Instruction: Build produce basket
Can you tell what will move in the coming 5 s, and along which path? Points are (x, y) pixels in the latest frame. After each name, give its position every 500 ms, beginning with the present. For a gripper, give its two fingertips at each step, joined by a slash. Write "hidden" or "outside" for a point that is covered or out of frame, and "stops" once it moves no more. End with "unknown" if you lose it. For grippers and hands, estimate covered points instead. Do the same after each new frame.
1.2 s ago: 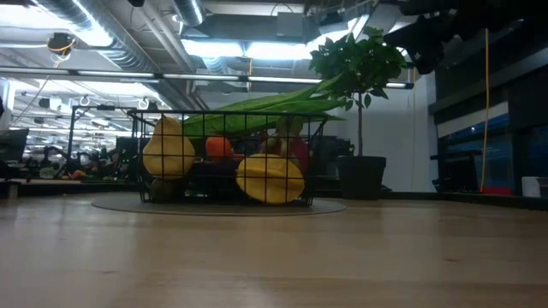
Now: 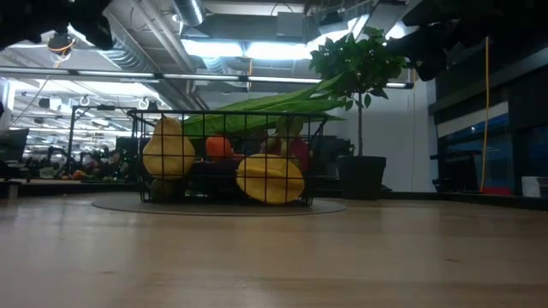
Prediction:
robot's left gripper: outside (120, 8)/outside (125, 51)/(112, 40) (132, 70)/(122, 61) stops
robot's right gripper: (400, 31)/(386, 54) (400, 31)/(386, 54) (403, 42)/(388, 62) (403, 44)/(389, 63) (402, 68)/(391, 81) (438, 75)/(422, 87) (474, 56)/(449, 69) (481, 59)/(453, 71) (476, 68)/(450, 77) stops

